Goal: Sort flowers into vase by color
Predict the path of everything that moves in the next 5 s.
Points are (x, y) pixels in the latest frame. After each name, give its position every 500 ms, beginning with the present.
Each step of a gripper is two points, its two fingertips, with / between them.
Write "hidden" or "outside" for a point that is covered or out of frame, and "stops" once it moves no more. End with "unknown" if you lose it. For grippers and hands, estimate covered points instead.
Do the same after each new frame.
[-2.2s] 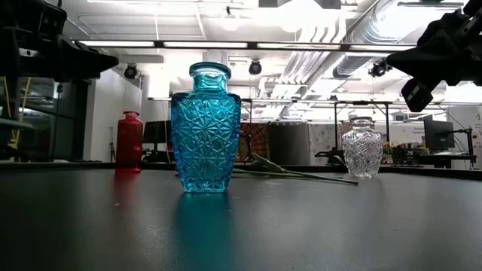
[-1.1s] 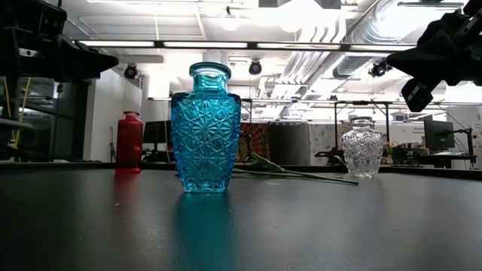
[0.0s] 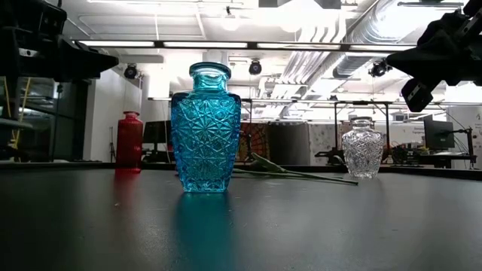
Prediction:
red tulip with green leaves: hidden hidden hidden hidden hidden hidden hidden (49, 77) (56, 14) (66, 48) (30, 117)
left gripper: (118, 61)/(117, 59) (109, 10)/(108, 9) outside outside outside outside outside (24, 88)/(28, 85) (85, 17)/(90, 14) (95, 42)/(99, 39) outside

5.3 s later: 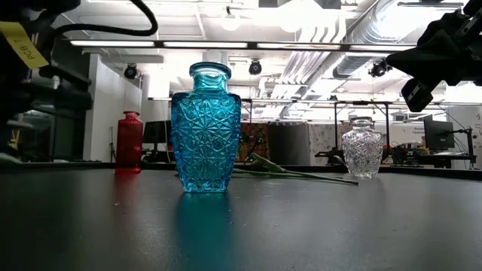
red tulip with green leaves: (8, 158) (6, 163) (5, 169) (4, 174) (4, 175) (4, 175) (5, 175) (56, 137) (102, 91) (123, 57) (145, 23)
left gripper: outside outside outside outside outside outside outside (57, 119)/(61, 115) (78, 100)/(80, 97) (112, 68)/(112, 66) (146, 36)/(145, 35)

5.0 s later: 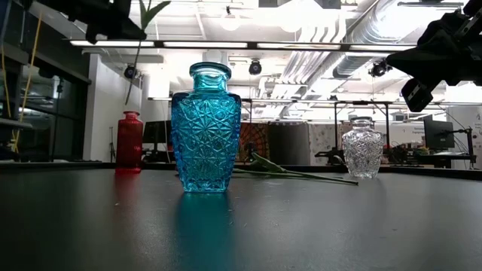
red tulip with green leaves: (145, 23) (146, 39) (147, 54) (147, 62) (147, 70) (147, 77) stops
left gripper: (146, 36)/(145, 35) (146, 53)/(145, 51) (146, 63)/(145, 60) (146, 47)/(146, 39) (146, 30)/(147, 18) (145, 17)/(148, 1) outside outside outside outside outside

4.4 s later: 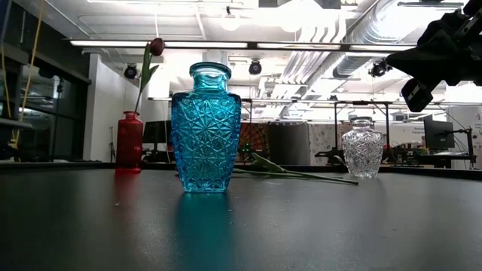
red tulip with green leaves: hidden hidden hidden hidden hidden hidden hidden (152, 6) (120, 10) (121, 19) (136, 36)
left gripper: outside outside outside outside outside outside outside outside (116, 8)/(114, 6) (125, 26)/(123, 24) (139, 45)/(138, 43)

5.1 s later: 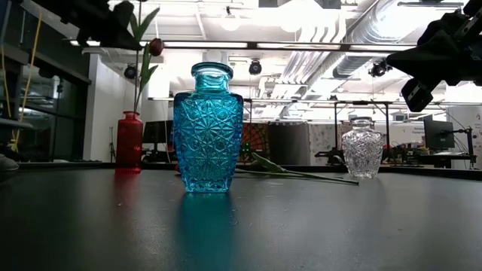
red tulip with green leaves: (139, 39) (137, 63) (133, 71) (121, 70) stops
left gripper: (142, 49)/(141, 47) (139, 63)/(139, 60) (131, 69)/(136, 60) (129, 46)/(132, 22) outside (224, 0)/(221, 0) (229, 0)/(226, 0) (229, 4)/(227, 3) (211, 19)/(209, 19) (207, 23)/(205, 22) (207, 24)/(205, 23)
right gripper: (386, 61)/(387, 58) (386, 61)/(387, 58) (386, 61)/(387, 58) (386, 61)/(387, 58) (386, 61)/(387, 58) (380, 54)/(381, 51) (378, 31)/(379, 28) (377, 11)/(378, 8) outside outside outside

